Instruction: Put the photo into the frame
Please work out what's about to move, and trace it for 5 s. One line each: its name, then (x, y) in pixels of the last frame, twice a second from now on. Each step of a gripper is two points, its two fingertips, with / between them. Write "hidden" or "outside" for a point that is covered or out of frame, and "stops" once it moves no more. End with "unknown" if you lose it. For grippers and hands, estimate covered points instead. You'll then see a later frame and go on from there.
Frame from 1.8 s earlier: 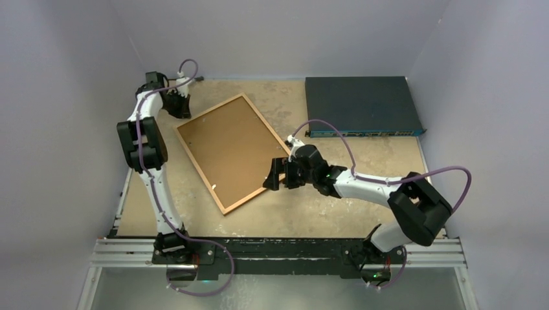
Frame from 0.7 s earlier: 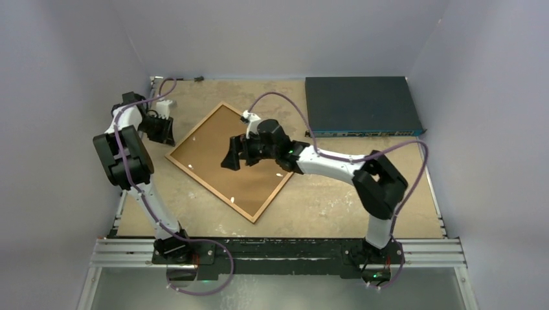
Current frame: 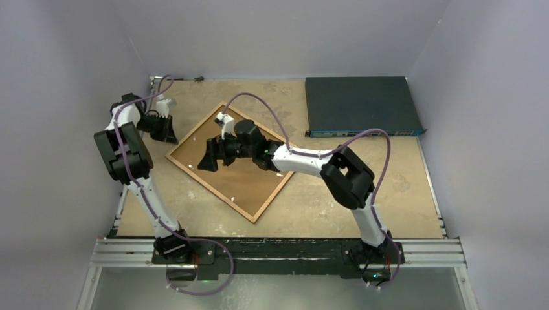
wooden picture frame: (238, 161) (249, 167) stops
robot's left gripper: (178, 143)/(179, 143) (185, 157)/(186, 157) stops
robot's right gripper: (199, 167)/(213, 157) (192, 177)/(205, 168) (192, 188)/(203, 177) (193, 190)/(205, 179) (191, 196)/(201, 184) (197, 194)/(207, 183) (200, 189)/(209, 179) (192, 190)/(202, 179) stops

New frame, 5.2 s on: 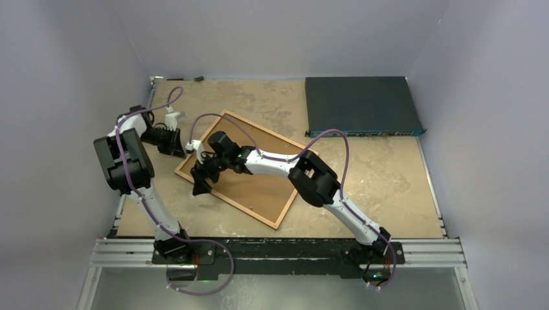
wooden picture frame: (249, 167) (249, 168) (250, 170) (250, 171) (255, 175) (259, 178) stops
robot's left gripper: (185, 157)/(185, 157) (185, 157)/(185, 157) (182, 161)/(183, 161) (185, 158)/(188, 159) (190, 162)/(191, 162) (194, 175)/(195, 175) (191, 173)/(194, 174) (192, 173)/(195, 173) (194, 172)/(197, 172) stops
robot's right gripper: (194, 193)/(199, 180) (198, 196)/(200, 184) (198, 195)/(201, 180) (201, 157)/(213, 149) (199, 160)/(211, 154) (204, 171)/(215, 164) (200, 178)/(211, 171) (198, 178)/(208, 171) (205, 180)/(214, 174) (206, 174)/(215, 168) (202, 178)/(211, 172)

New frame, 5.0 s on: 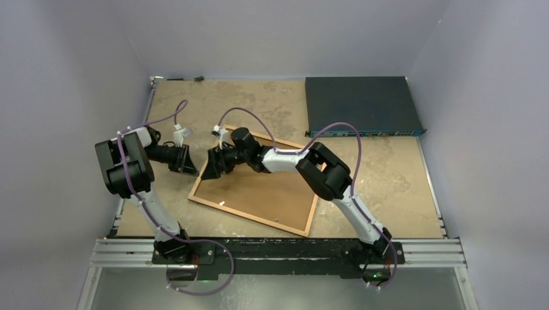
wooden picture frame: (262, 178) (262, 178) (262, 178) (262, 178) (262, 178) (262, 178) (260, 181) (255, 188) (250, 194) stops
robot's left gripper: (197, 173)/(199, 174) (197, 173)/(199, 174) (197, 173)/(199, 173) (186, 158)/(196, 161) (198, 151)/(209, 155) (201, 149)/(210, 152) (165, 155)/(179, 157) (151, 140)/(169, 145) (193, 135)/(207, 146) (214, 138)/(223, 147) (216, 143)/(219, 146)
robot's right gripper: (202, 178)/(211, 172) (199, 176)/(209, 170) (197, 177)/(207, 171) (214, 151)/(227, 143) (243, 134)/(262, 129) (248, 134)/(266, 130) (241, 135)/(258, 131) (215, 154)/(229, 148) (247, 132)/(265, 129) (297, 193)/(315, 196) (299, 207)/(309, 209)

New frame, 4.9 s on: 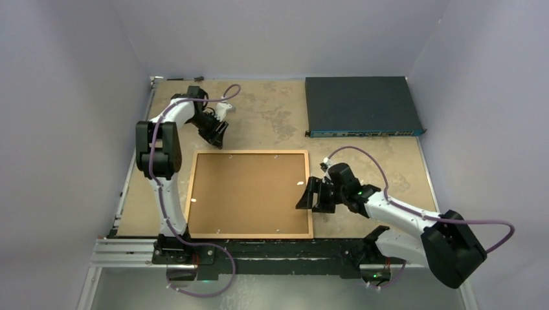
wooden picture frame: (250, 194) (236, 187) (229, 184) (229, 184) (228, 184) (227, 177) (231, 164) (241, 168) stops
robot's left gripper: (217, 142)/(222, 147) (203, 142)/(205, 143) (188, 145)/(189, 145) (181, 147)/(182, 147) (181, 147)/(182, 147) (181, 147)/(183, 148) (187, 157)/(188, 157) (195, 164)/(196, 164) (144, 132)/(167, 141) (182, 168)/(189, 170) (192, 172)/(194, 172)
robot's right gripper: (297, 206)/(311, 209) (296, 200)/(299, 201) (275, 151)/(278, 151) (280, 175)/(280, 175) (289, 224)/(289, 224) (284, 197)/(285, 197) (281, 144)/(281, 144) (273, 153)/(275, 153) (219, 153)/(232, 148) (205, 161)/(216, 155) (195, 167)/(205, 161)

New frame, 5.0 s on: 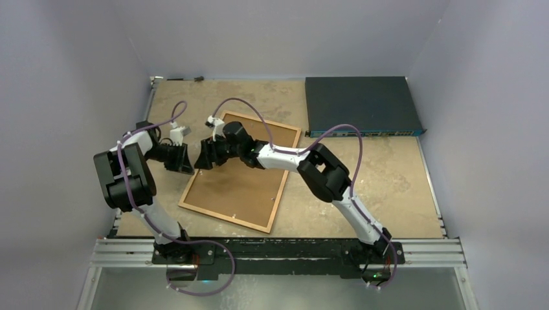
robot's left gripper: (192, 172)/(194, 172) (193, 172)/(194, 172) (193, 172)/(194, 172) (193, 172)/(194, 172) (193, 172)/(193, 172) (193, 172)/(193, 172) (193, 172)/(193, 172) (193, 172)/(193, 172) (188, 160)/(192, 160) (205, 140)/(211, 140) (212, 138)/(213, 138)
robot's right gripper: (195, 167)/(205, 161) (193, 173)/(202, 168) (193, 177)/(202, 171) (191, 180)/(199, 174) (193, 171)/(200, 166) (197, 172)/(204, 167) (195, 176)/(202, 171) (193, 176)/(200, 172) (209, 143)/(219, 139) (218, 134)/(230, 129) (219, 136)/(231, 132)

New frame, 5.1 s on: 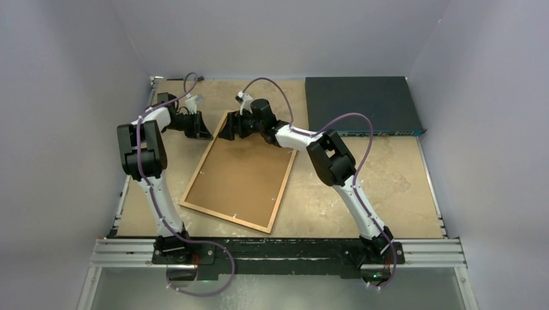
robot's left gripper: (212, 138)/(213, 138) (214, 140)/(214, 140) (215, 141)/(215, 141) (215, 141)/(215, 141) (215, 141)/(215, 141) (215, 141)/(215, 141) (215, 141)/(215, 141) (214, 142)/(215, 142) (193, 158)/(194, 158) (193, 182)/(194, 182) (195, 194)/(195, 195)
robot's right gripper: (220, 136)/(231, 131) (218, 136)/(230, 132) (217, 135)/(228, 131) (213, 140)/(223, 135) (213, 141)/(222, 136) (215, 139)/(224, 134) (214, 139)/(222, 135) (212, 139)/(221, 134) (249, 117)/(265, 114) (280, 159)/(298, 162) (259, 135)/(275, 138)

